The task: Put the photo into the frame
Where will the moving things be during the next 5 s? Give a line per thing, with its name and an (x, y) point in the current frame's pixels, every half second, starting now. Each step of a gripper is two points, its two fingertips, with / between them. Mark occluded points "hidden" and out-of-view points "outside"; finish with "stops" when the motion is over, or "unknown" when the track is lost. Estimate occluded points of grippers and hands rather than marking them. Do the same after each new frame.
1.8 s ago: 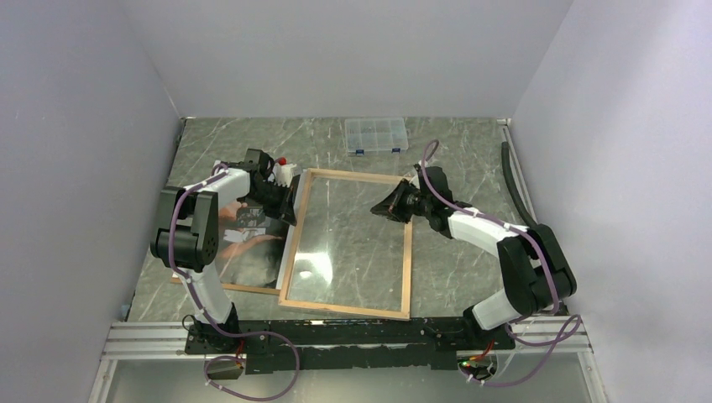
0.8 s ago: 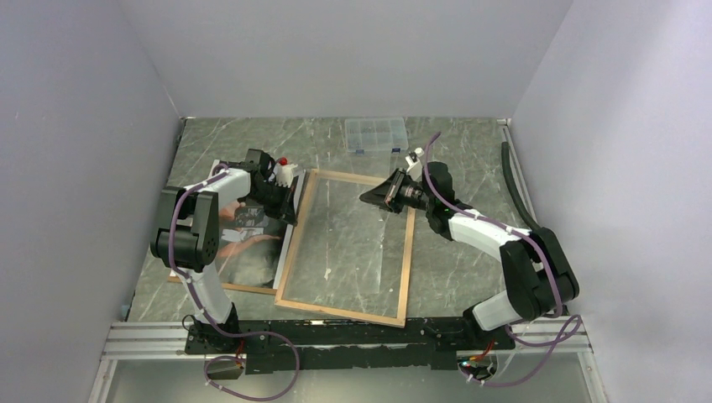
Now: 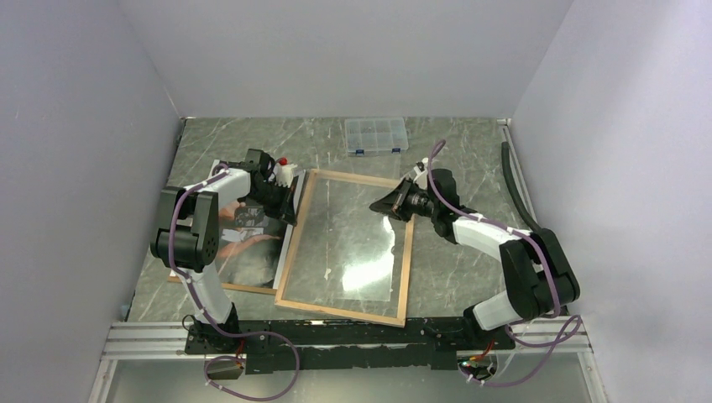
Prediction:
robot's right gripper: (371, 207)/(371, 207) (373, 215)/(380, 221) (375, 217)/(394, 229) (386, 220)/(410, 231) (391, 210)/(416, 220) (393, 197)/(406, 202) (394, 196)/(405, 200) (392, 193)/(400, 196) (380, 167)/(388, 170) (373, 188)/(380, 190) (362, 177)/(371, 180)

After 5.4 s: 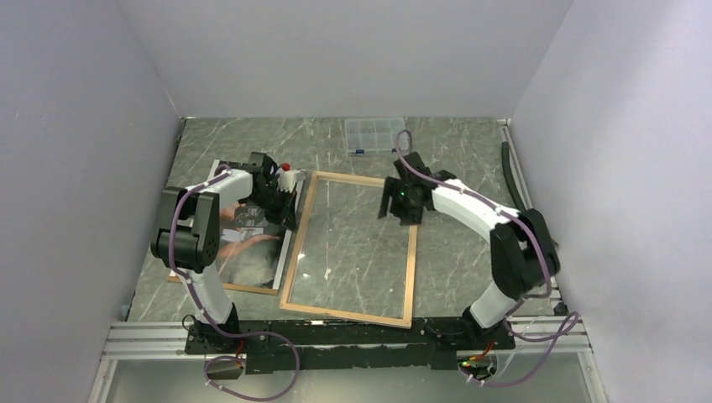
wooden picture frame: (355, 244) (355, 244) (361, 237) (364, 231) stops
clear pane: (355, 244) (355, 244) (361, 237) (364, 231) stops
robot's left gripper: (296, 230)/(297, 230) (280, 229)/(284, 230) (289, 238)/(290, 238) (295, 213)/(297, 214) (201, 183)/(222, 183) (171, 235)/(192, 234) (173, 241)/(193, 240) (186, 237)/(203, 238) (182, 225)/(202, 226) (177, 239)/(195, 240) (194, 237)/(211, 239)
robot's right gripper: (380, 216)/(401, 222) (412, 229)/(428, 236) (417, 225)/(422, 228) (421, 201)/(426, 205) (330, 185)/(350, 190) (279, 228)/(301, 228) (280, 232)/(301, 233) (278, 227)/(298, 231) stops

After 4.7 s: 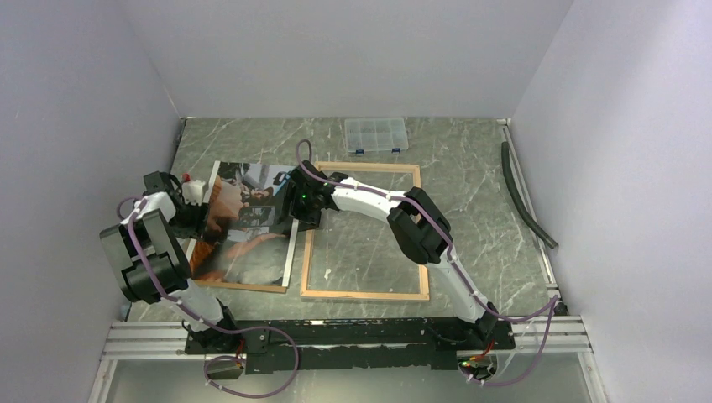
photo print with white back: (247, 223) (246, 222) (246, 222) (242, 219) (250, 217) (322, 163) (342, 181) (335, 224) (347, 228) (360, 232) (355, 231)
robot's left gripper: (186, 237)/(204, 239) (195, 237)/(211, 239) (195, 236)/(211, 239) (195, 236)/(210, 238) (190, 224)/(214, 225) (185, 212)/(213, 211) stops
robot's right gripper: (279, 223)/(299, 230) (279, 223)/(298, 230) (275, 222)/(292, 228) (271, 219)/(280, 222) (289, 218)/(289, 218) (355, 153)/(355, 153) (324, 225)/(324, 225) (324, 245)/(324, 245) (335, 258)/(335, 258) (319, 236)/(319, 236) (334, 237)/(334, 237)

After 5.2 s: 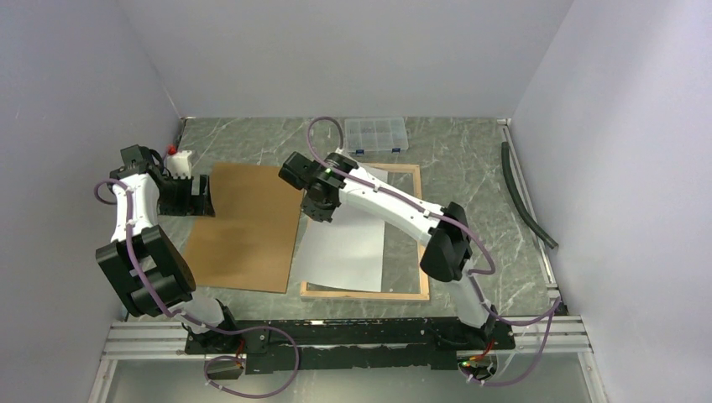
photo print with white back: (346, 228) (362, 226) (366, 226) (370, 228) stops
robot's left gripper: (186, 214)/(214, 214) (186, 215)/(214, 215) (186, 215)/(214, 215) (187, 215)/(215, 215) (187, 215)/(215, 215) (188, 215)/(216, 215) (188, 215)/(216, 216) (186, 216)/(214, 216) (167, 216)/(197, 215) (163, 233)/(187, 232) (169, 230)/(183, 230)
robot's right gripper: (317, 216)/(317, 216) (335, 218)/(335, 218) (327, 220)/(327, 220) (336, 232)/(336, 232) (332, 227)/(333, 227) (337, 230)/(337, 230) (336, 231)/(339, 231) (322, 229)/(348, 229) (277, 216)/(307, 215) (272, 230)/(301, 230) (276, 226)/(304, 229)

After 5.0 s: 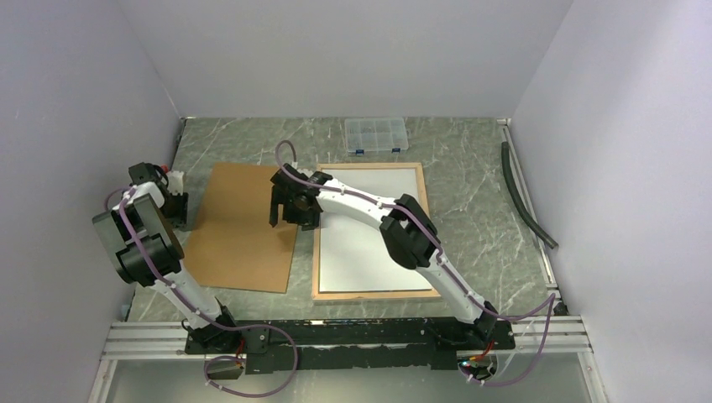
brown backing board: (246, 226) (244, 226) (237, 214) (244, 213) (250, 213) (287, 164) (279, 165) (264, 170) (269, 182) (276, 194) (277, 192)
robot's left gripper: (170, 230)/(184, 230) (181, 228)/(191, 228) (190, 226)/(199, 227) (208, 228)/(215, 230) (204, 198)/(226, 205) (223, 182)/(242, 213) (233, 192)/(247, 227) (233, 195)/(233, 195) (234, 196)/(234, 196) (243, 205)/(243, 205) (244, 208)/(244, 208)
robot's right gripper: (276, 225)/(304, 228) (270, 220)/(295, 227) (252, 193)/(271, 201) (252, 201)/(266, 208) (279, 210)/(279, 210) (308, 162)/(308, 163) (300, 163)/(300, 164) (293, 172)/(293, 172) (301, 170)/(318, 166) (331, 205)/(335, 175) (310, 205)/(310, 193)

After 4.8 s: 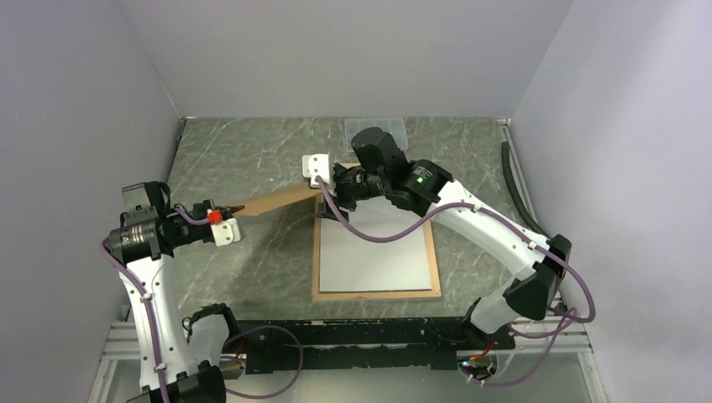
brown backing board: (278, 198) (276, 178) (284, 155) (336, 147) (380, 164) (380, 183) (380, 201) (378, 216) stops
robot's left gripper: (244, 208)/(244, 208) (234, 180)/(246, 211) (177, 118)/(213, 141) (172, 125)/(209, 137) (224, 162)/(251, 171) (255, 186)/(278, 197) (256, 188)/(279, 199) (255, 189)/(279, 200) stops
robot's right gripper: (314, 214)/(313, 188) (303, 186)/(303, 185) (306, 133)/(307, 132) (361, 113)/(361, 113) (434, 136)/(435, 136) (430, 159)/(431, 159) (425, 168)/(426, 169) (417, 175)/(417, 176) stops

